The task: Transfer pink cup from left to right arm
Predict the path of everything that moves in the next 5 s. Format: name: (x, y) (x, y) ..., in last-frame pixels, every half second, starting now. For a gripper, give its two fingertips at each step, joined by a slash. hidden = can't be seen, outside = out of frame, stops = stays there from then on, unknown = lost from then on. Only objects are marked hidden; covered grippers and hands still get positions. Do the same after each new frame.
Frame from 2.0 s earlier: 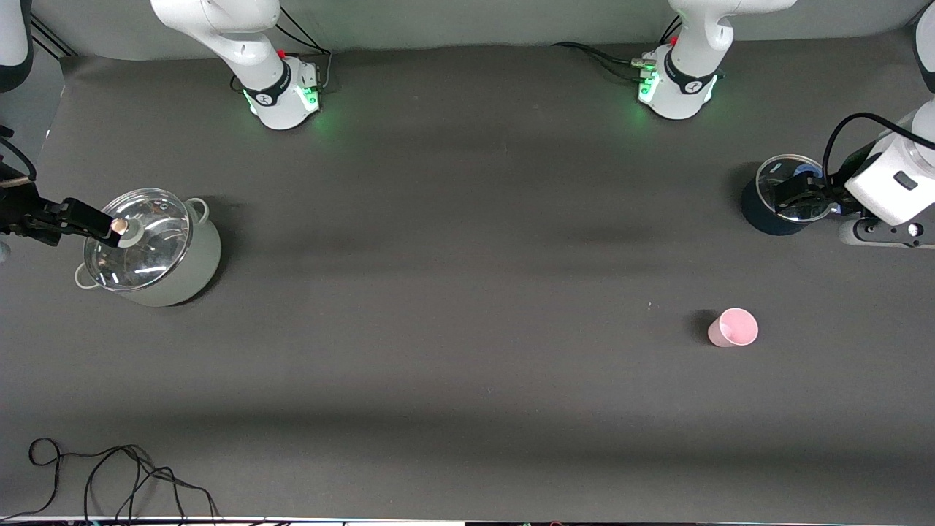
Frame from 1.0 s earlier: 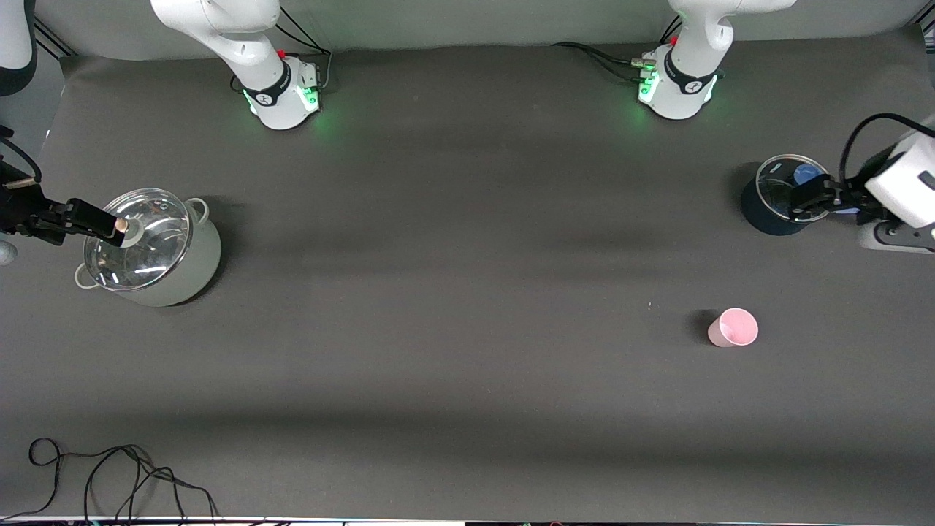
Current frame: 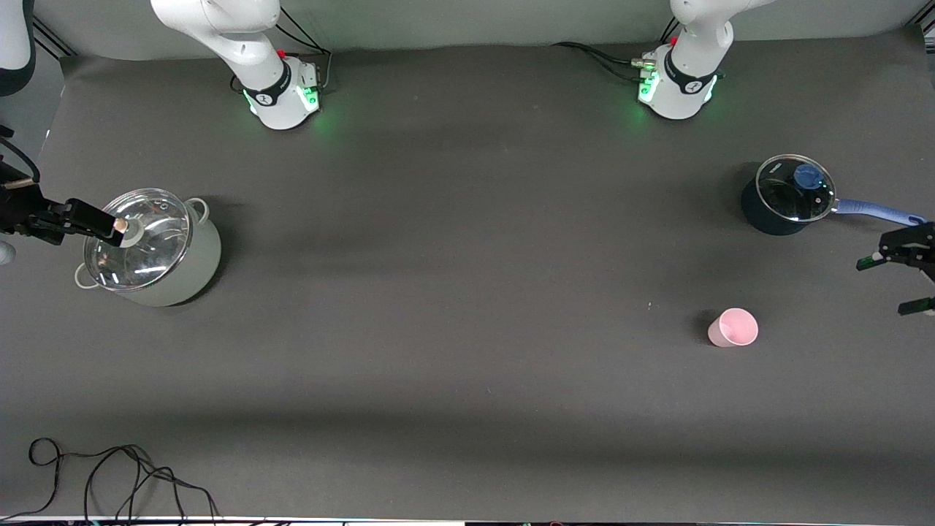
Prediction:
pink cup: (733, 327) (733, 327) (733, 327) (733, 327) (733, 327) (733, 327) (733, 327) (728, 329) (712, 350) (639, 339) (564, 303)
robot's left gripper: (859, 267)/(898, 308) (837, 289)/(859, 334) (798, 293)/(815, 334) (756, 298)/(775, 335) (733, 306)/(752, 342) (718, 311)/(736, 347) (713, 316)/(730, 349) (711, 322)/(723, 347) (695, 343)/(709, 371) (628, 341)/(644, 372) (529, 291)/(547, 323)
robot's right gripper: (64, 240)/(118, 241) (64, 239)/(119, 241) (67, 240)/(120, 241) (67, 240)/(120, 241) (67, 239)/(120, 241) (67, 239)/(120, 241) (67, 239)/(121, 241) (68, 239)/(121, 241) (69, 240)/(122, 241) (58, 239)/(111, 242) (94, 236)/(131, 247)

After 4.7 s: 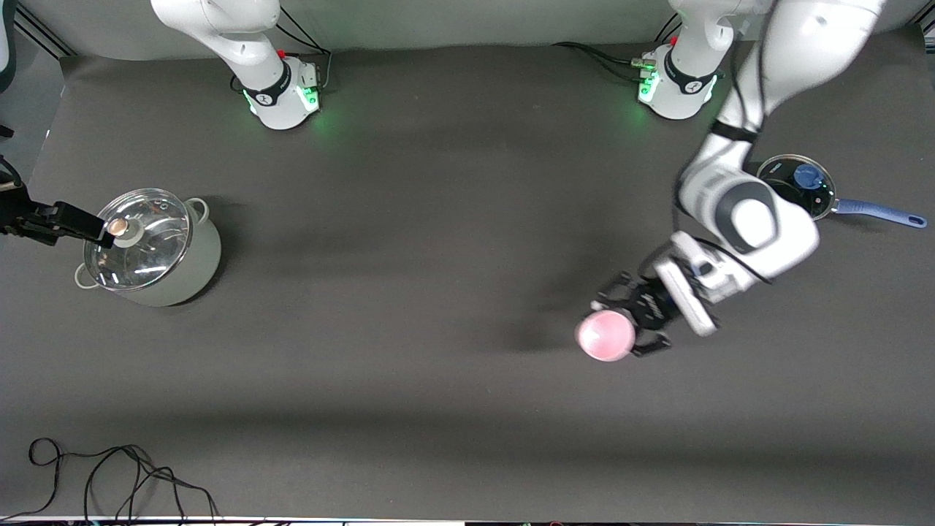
pink cup: (605, 335) (528, 275) (473, 230) (455, 211) (457, 213) (457, 213) (456, 212) (454, 211) (439, 218) (373, 243) (268, 243)
robot's left gripper: (582, 322)/(600, 352) (504, 270)/(523, 302) (454, 216)/(472, 246) (447, 208)/(466, 239) (449, 210)/(469, 241) (449, 210)/(469, 241) (446, 207)/(466, 238) (447, 207)/(470, 241) (452, 208)/(483, 252) (495, 259)/(529, 298) (530, 281)/(559, 322)
robot's right gripper: (60, 240)/(111, 243) (144, 226)/(172, 246) (283, 211)/(305, 252) (374, 180)/(394, 225) (425, 155)/(448, 200) (436, 172)/(456, 211) (447, 192)/(450, 197) (448, 192)/(449, 195) (444, 197)/(445, 199) (363, 228)/(365, 230) (251, 234)/(254, 235)

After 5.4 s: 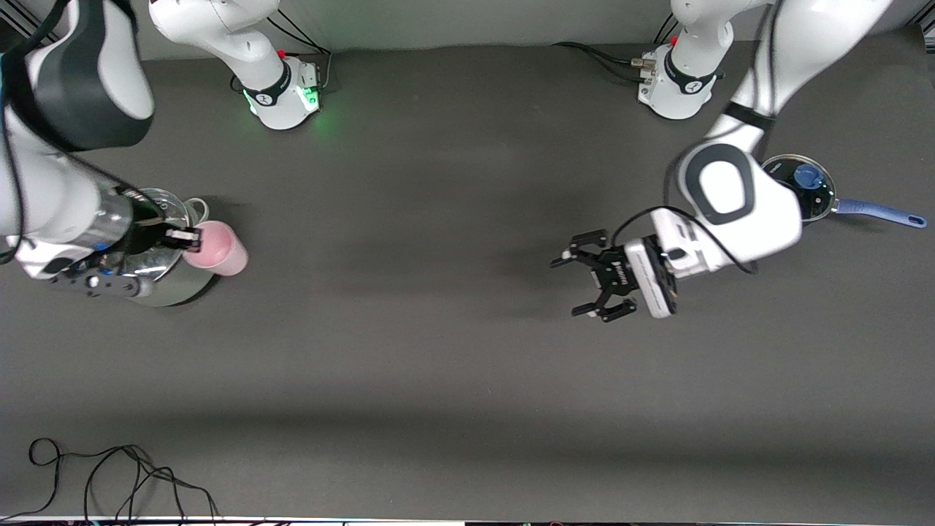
pink cup: (216, 248) (215, 278) (244, 286) (256, 286) stops
robot's left gripper: (553, 267)/(572, 311) (622, 230)/(635, 271) (708, 207)/(734, 245) (773, 198)/(824, 217) (800, 204)/(859, 214) (794, 199)/(854, 207) (785, 203)/(845, 211) (775, 207)/(835, 214) (778, 217)/(838, 221) stops
robot's right gripper: (193, 247)/(196, 247) (198, 277)/(200, 278) (227, 285)/(230, 286) (240, 285)/(242, 285) (240, 286)/(248, 286) (226, 288)/(254, 289) (194, 275)/(235, 276) (119, 238)/(169, 238) (67, 218)/(121, 220) stops

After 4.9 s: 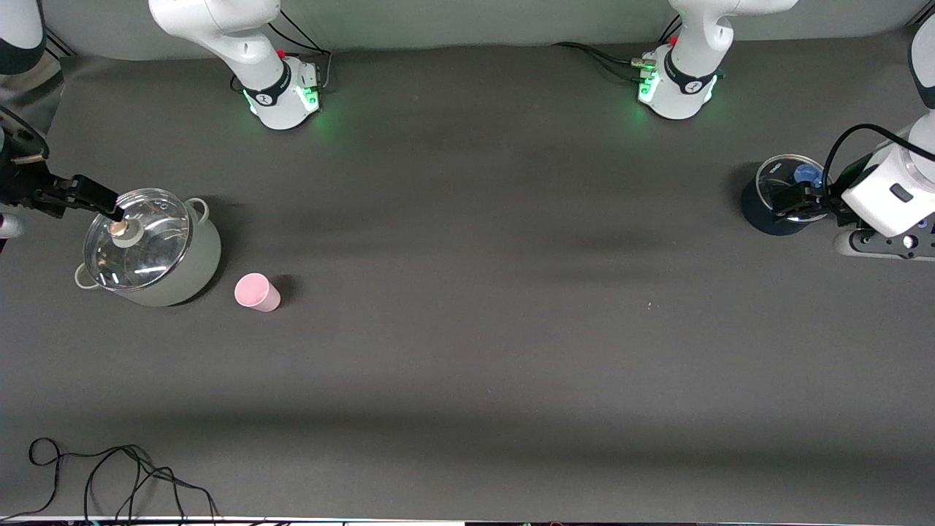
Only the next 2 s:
robot's right gripper: (65, 213)/(119, 217) (70, 225)/(127, 227) (65, 242)/(120, 244) (77, 250)/(132, 251) (77, 252)/(132, 253)

